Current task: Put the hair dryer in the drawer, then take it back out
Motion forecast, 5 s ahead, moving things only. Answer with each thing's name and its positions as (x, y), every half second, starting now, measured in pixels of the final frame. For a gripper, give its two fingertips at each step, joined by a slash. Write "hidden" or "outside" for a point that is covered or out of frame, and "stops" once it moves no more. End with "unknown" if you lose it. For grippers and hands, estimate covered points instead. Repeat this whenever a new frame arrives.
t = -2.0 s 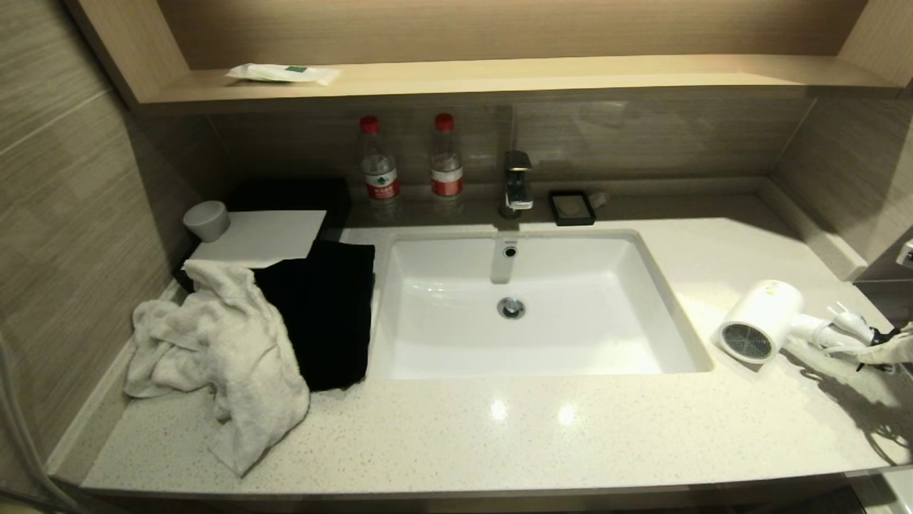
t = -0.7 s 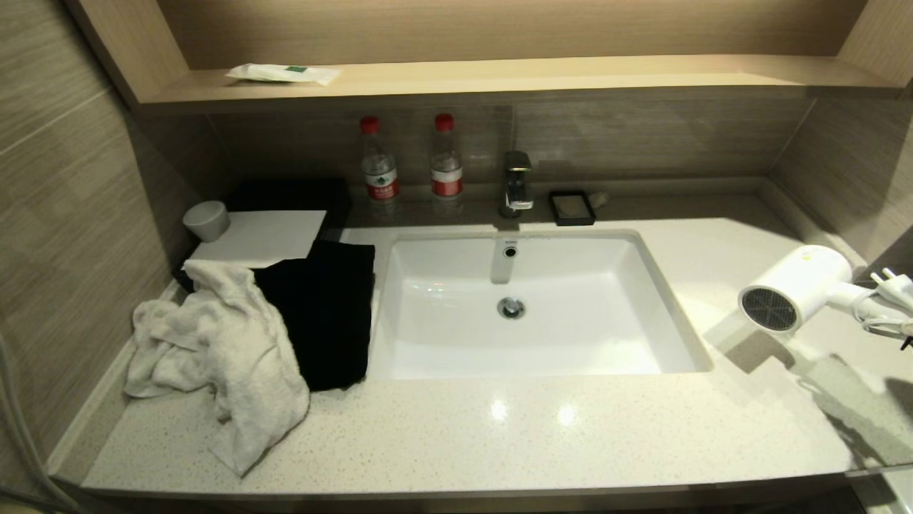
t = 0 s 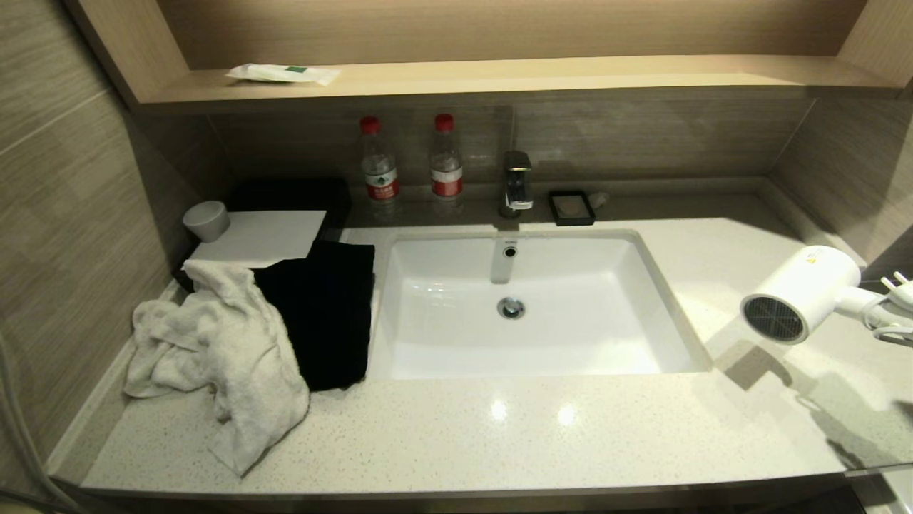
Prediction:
white hair dryer: (823, 297) (824, 300) (812, 358) (813, 383) stops
robot's right gripper: outside outside outside outside outside outside outside outside outside outside (904, 395)/(890, 347)

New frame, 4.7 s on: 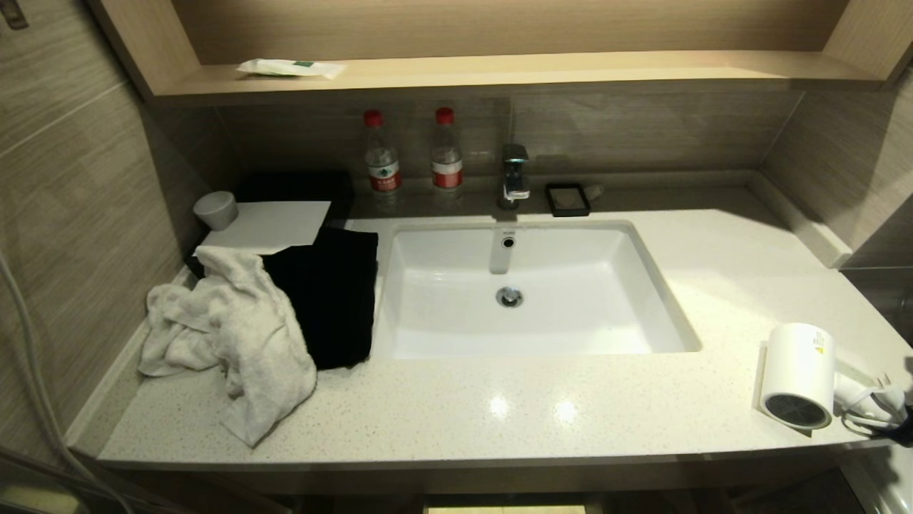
white hair dryer: (819, 384) (819, 384) (819, 384) (819, 384) (819, 384) (819, 384) (819, 384) (819, 384) (820, 379) (816, 367) (809, 354)
robot's right gripper: outside (898, 391)/(874, 335) (898, 396)/(865, 335) (863, 375)/(853, 325) (873, 381)/(854, 324) (871, 378)/(864, 325) (862, 390)/(858, 340) (853, 392)/(843, 339) (848, 396)/(838, 344) (820, 383)/(814, 332) (798, 371)/(794, 320)

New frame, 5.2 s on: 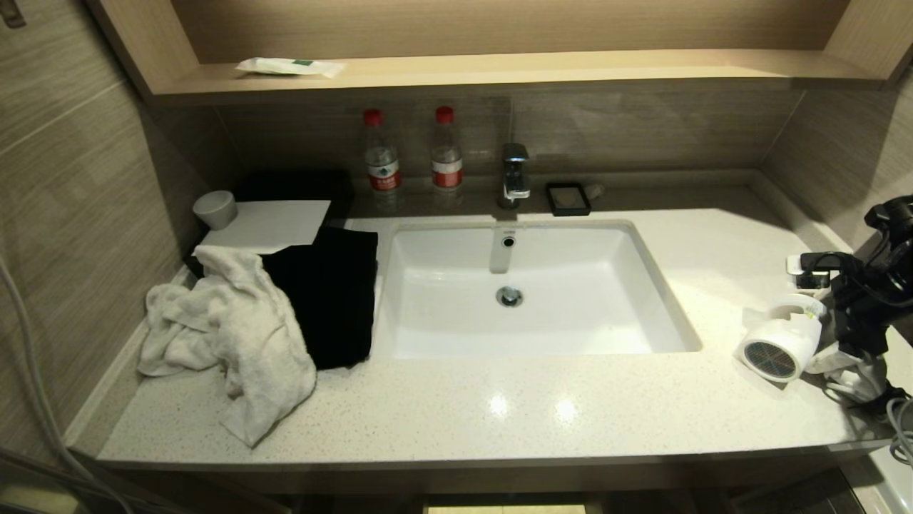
white hair dryer: (807, 353) (809, 350) (812, 340) (816, 329) (820, 319) (824, 309) (829, 305) stops
robot's right gripper: (799, 367)/(796, 316) (805, 361)/(802, 324) (805, 356)/(804, 318) (811, 343)/(812, 306) (813, 332)/(824, 298) (819, 330)/(830, 295) (823, 325)/(834, 290) (822, 321)/(834, 285) stops

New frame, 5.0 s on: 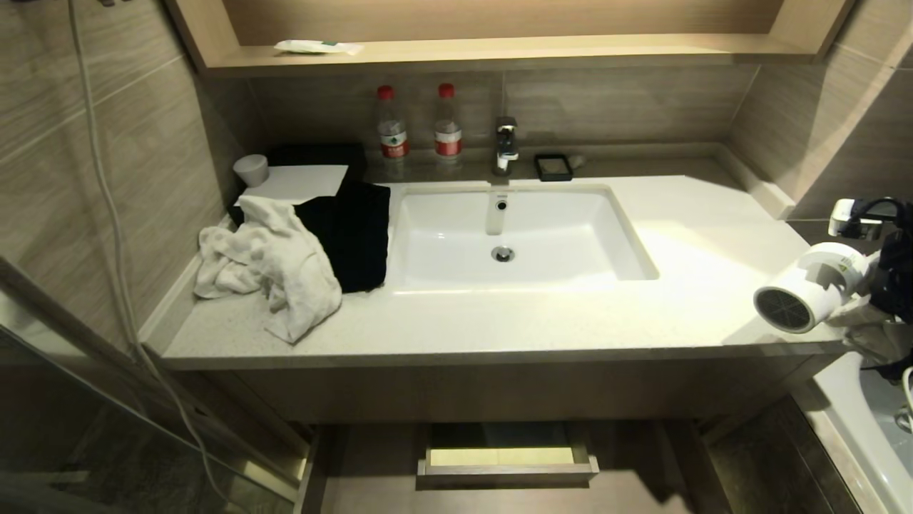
white hair dryer: (829, 298) (831, 297) (832, 296) (832, 298) (834, 301) (836, 302) (837, 303) (837, 305) (837, 308) (837, 313) (839, 330)
robot's right gripper: (820, 318)/(833, 281) (822, 317)/(835, 280) (824, 315)/(839, 278) (826, 316)/(841, 278) (826, 321)/(839, 283) (827, 322)/(841, 283) (828, 328)/(841, 289) (830, 329)/(844, 290) (831, 329)/(844, 290) (831, 339)/(843, 299) (834, 355)/(846, 315)

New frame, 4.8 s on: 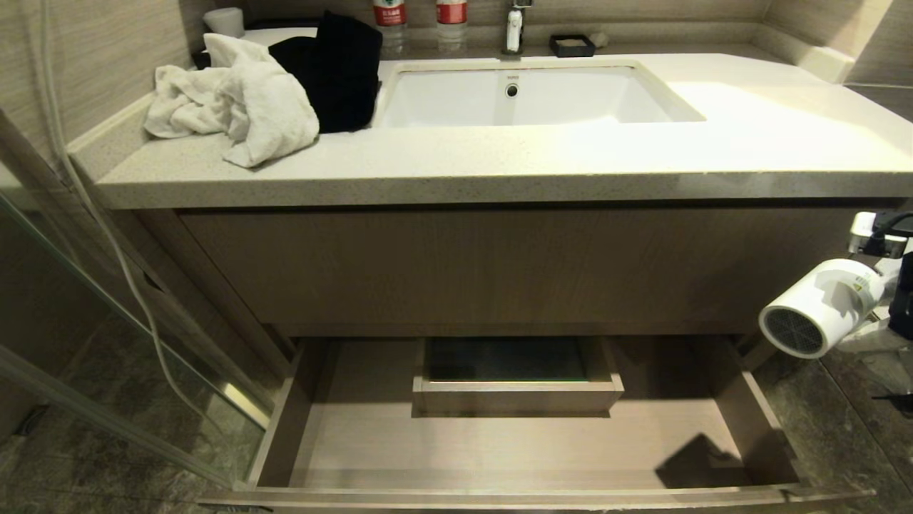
white hair dryer: (837, 316) (841, 352) (837, 393) (817, 421) (790, 436) (761, 437) (742, 430) (730, 425) (718, 421) (712, 420) (705, 418)
robot's right gripper: (832, 343)/(844, 304) (844, 380)/(855, 340) (840, 420)/(847, 381) (819, 439)/(831, 409) (788, 456)/(809, 438) (757, 449)/(785, 440) (740, 432)/(774, 425) (728, 425)/(762, 419) (714, 418)/(747, 413) (707, 415)/(740, 410) (699, 411)/(731, 407)

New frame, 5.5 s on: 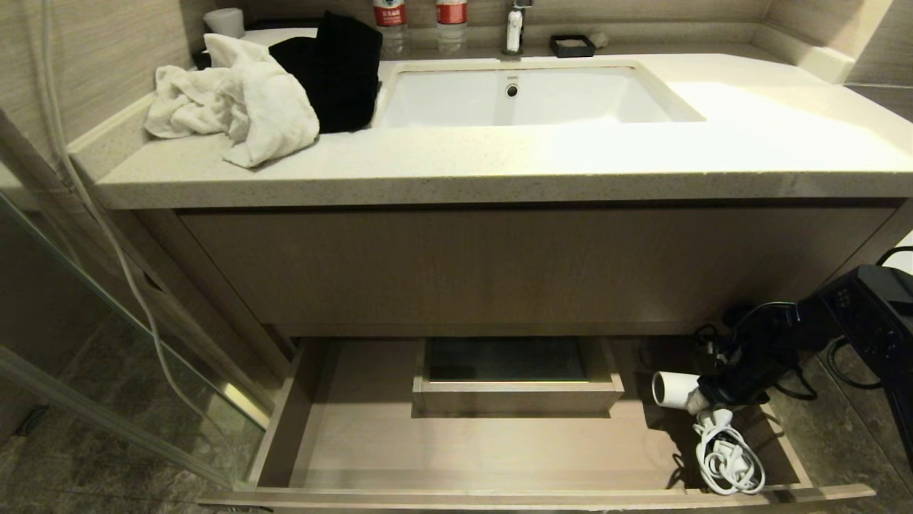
robot's right gripper: (694, 409)/(726, 405) (693, 410)/(731, 406) (699, 405)/(744, 397) (716, 388)/(768, 378) (729, 366)/(785, 355) (761, 364)/(770, 361) (792, 358)/(794, 358) (826, 364)/(828, 364) (852, 438)/(854, 437) outside outside

